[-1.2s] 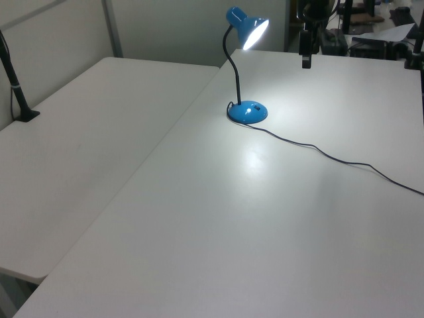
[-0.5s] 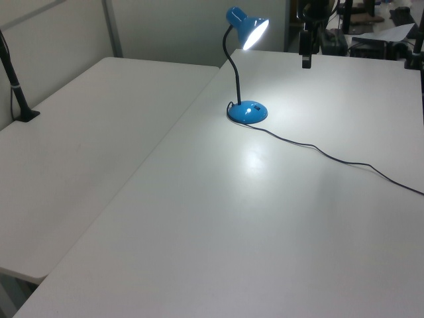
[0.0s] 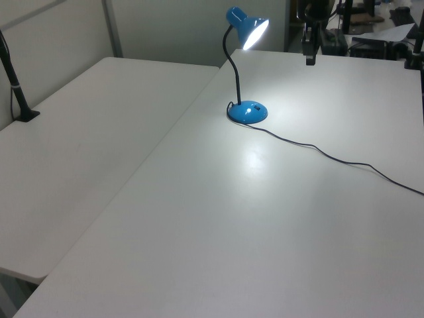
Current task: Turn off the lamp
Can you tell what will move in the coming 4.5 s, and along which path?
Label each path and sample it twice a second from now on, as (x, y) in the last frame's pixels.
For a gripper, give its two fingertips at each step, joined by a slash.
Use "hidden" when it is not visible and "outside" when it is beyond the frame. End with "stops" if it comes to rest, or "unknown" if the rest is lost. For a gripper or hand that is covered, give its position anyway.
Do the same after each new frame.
gripper: (311, 64)/(310, 65) (308, 61)/(308, 62) (294, 73)/(294, 73) (276, 96)/(276, 96) (266, 100)/(266, 100) (261, 105)/(261, 105) (260, 109)/(260, 109) (260, 109)/(260, 109) (272, 105)/(272, 105) (299, 77)/(297, 83)

